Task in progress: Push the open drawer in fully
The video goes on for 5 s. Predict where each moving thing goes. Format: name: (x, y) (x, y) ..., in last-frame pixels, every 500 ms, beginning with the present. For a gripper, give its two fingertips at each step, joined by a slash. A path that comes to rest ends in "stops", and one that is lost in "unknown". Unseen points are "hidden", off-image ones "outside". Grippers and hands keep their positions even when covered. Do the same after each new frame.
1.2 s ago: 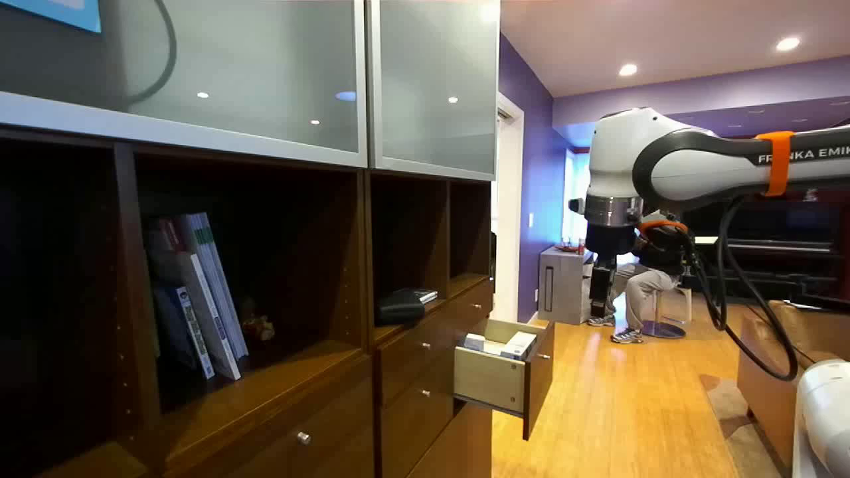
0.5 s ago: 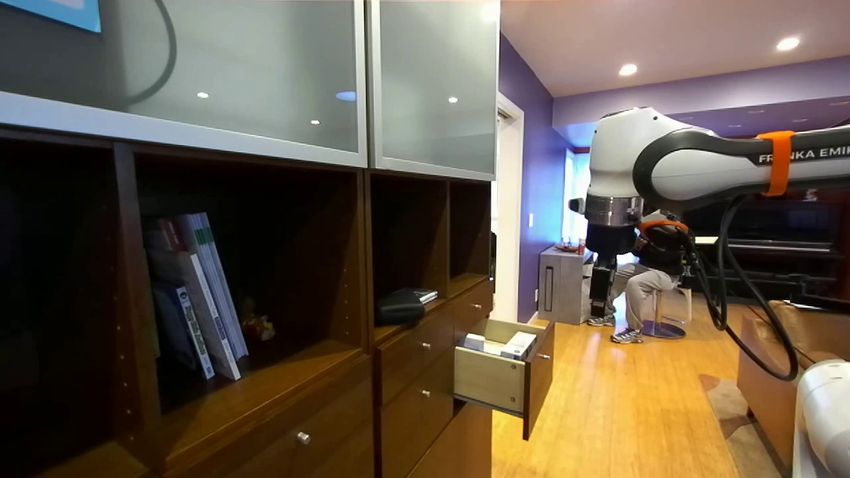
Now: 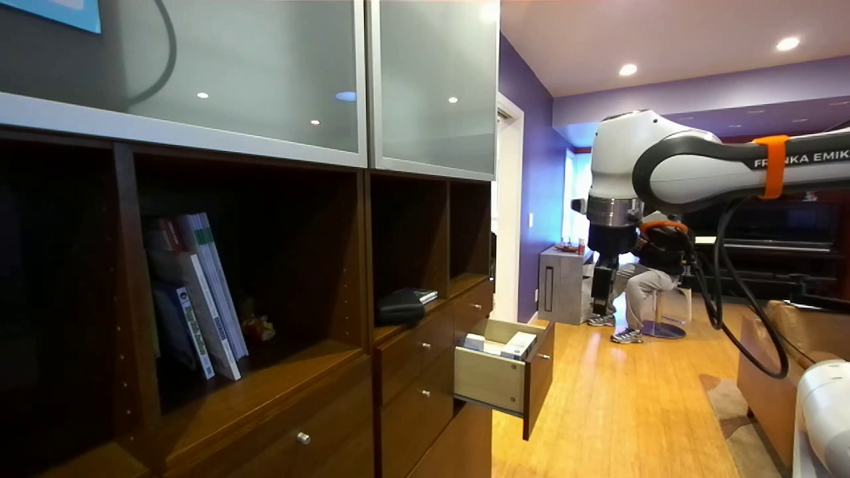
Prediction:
wooden drawer with metal knob: (506, 370) (506, 370) (506, 370) (506, 370) (506, 370) (506, 370) (506, 370) (506, 370) (501, 370) (490, 368) (481, 366)
gripper: (606, 290)/(598, 311) (613, 287)/(610, 305) (609, 312)/(615, 330) (613, 327)/(620, 345) (606, 329)/(611, 347) (580, 337)/(578, 353) (566, 342)/(560, 356) (556, 347)/(550, 359) (547, 348)/(540, 360) (526, 346)/(520, 357) (520, 344)/(514, 355)

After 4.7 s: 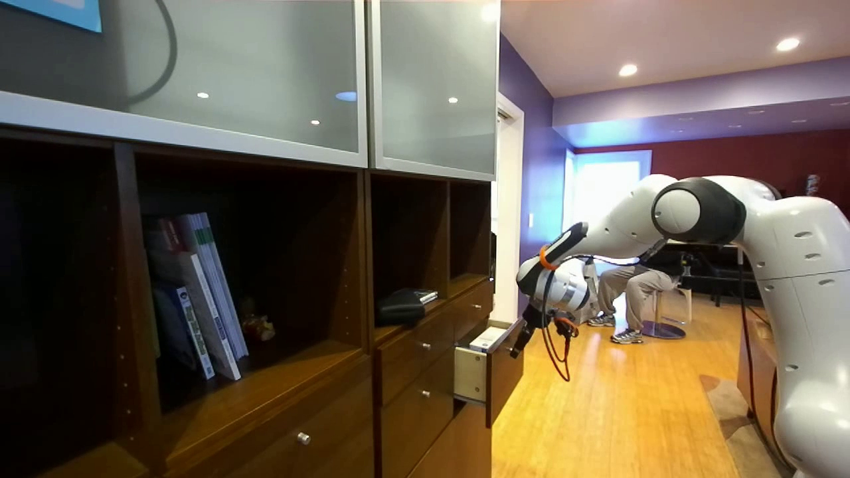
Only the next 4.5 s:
wooden drawer with metal knob: (483, 366) (479, 365) (475, 364) (471, 364) (464, 362) stops
gripper: (520, 344)/(514, 356) (519, 344)/(514, 355) (507, 344)/(502, 356) (501, 343)/(495, 354) (492, 340)/(486, 350) (491, 343)/(484, 352) (513, 343)/(504, 354) (535, 330)/(523, 338) (538, 324)/(523, 327) (542, 337)/(529, 339)

